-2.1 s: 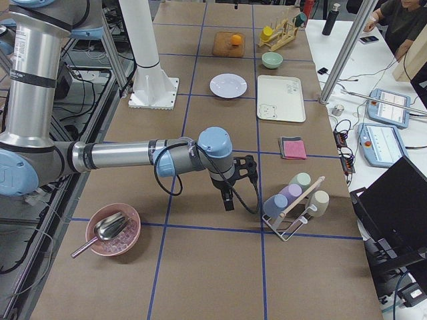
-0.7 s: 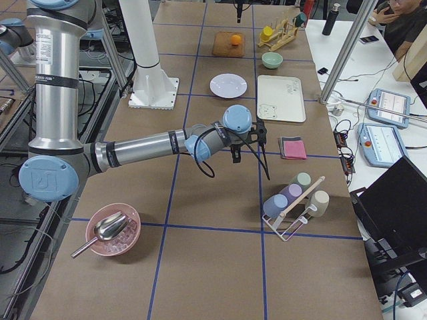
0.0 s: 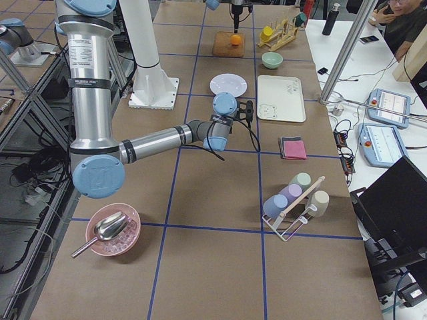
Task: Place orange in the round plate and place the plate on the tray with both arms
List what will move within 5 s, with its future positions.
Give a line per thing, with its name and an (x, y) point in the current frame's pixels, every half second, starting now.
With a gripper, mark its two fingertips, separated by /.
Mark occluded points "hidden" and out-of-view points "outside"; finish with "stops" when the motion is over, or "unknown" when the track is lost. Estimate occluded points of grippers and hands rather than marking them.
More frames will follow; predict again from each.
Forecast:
orange: (236, 40) (236, 40) (236, 40) (236, 41) (236, 48) (235, 54) (234, 62) (231, 73) (228, 81) stops
left gripper (near arm): (230, 132)/(228, 129) (228, 125)/(226, 123) (226, 118)/(224, 116) (225, 111)/(222, 110) (224, 107)/(222, 106) (222, 102)/(221, 103) (222, 98)/(221, 100) (222, 95)/(221, 98) (222, 93)/(222, 97) (222, 93)/(222, 95) (222, 90)/(222, 92)
right gripper (far arm): (236, 34)/(236, 30) (236, 37)/(236, 33) (237, 40)/(237, 36) (237, 44)/(237, 39) (237, 51)/(236, 45) (238, 58)/(236, 52) (237, 66)/(234, 60) (234, 76)/(231, 70) (232, 82)/(229, 77) (234, 79)/(230, 73) (238, 68)/(235, 62)

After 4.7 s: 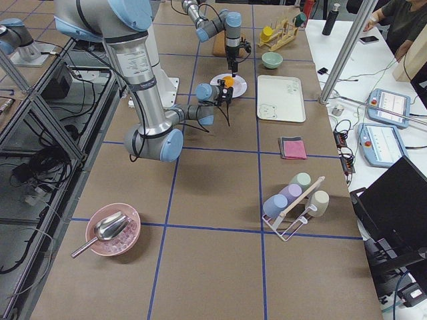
orange: (228, 81) (230, 80) (232, 79) (243, 71) (262, 62) (275, 72) (281, 87) (279, 87) (276, 88) stops
round white plate: (228, 85) (229, 84) (230, 82) (240, 73) (258, 65) (271, 74) (278, 89) (276, 91) stops
left gripper (near arm): (222, 93)/(222, 95) (222, 89)/(222, 91) (222, 84)/(222, 87) (231, 76)/(231, 78) (246, 68)/(246, 70) (258, 75)/(257, 77) (264, 87)/(264, 89) (263, 87)/(262, 91) (261, 93)/(259, 97) (257, 114)/(256, 113) (253, 146)/(252, 144)
right gripper (far arm): (234, 77)/(231, 71) (241, 60)/(238, 56) (248, 43)/(245, 40) (251, 35)/(249, 32) (252, 30)/(251, 28) (251, 29)/(251, 26) (250, 29)/(250, 26) (250, 28)/(250, 25) (249, 27)/(249, 24) (245, 24)/(245, 21) (240, 19)/(240, 17)

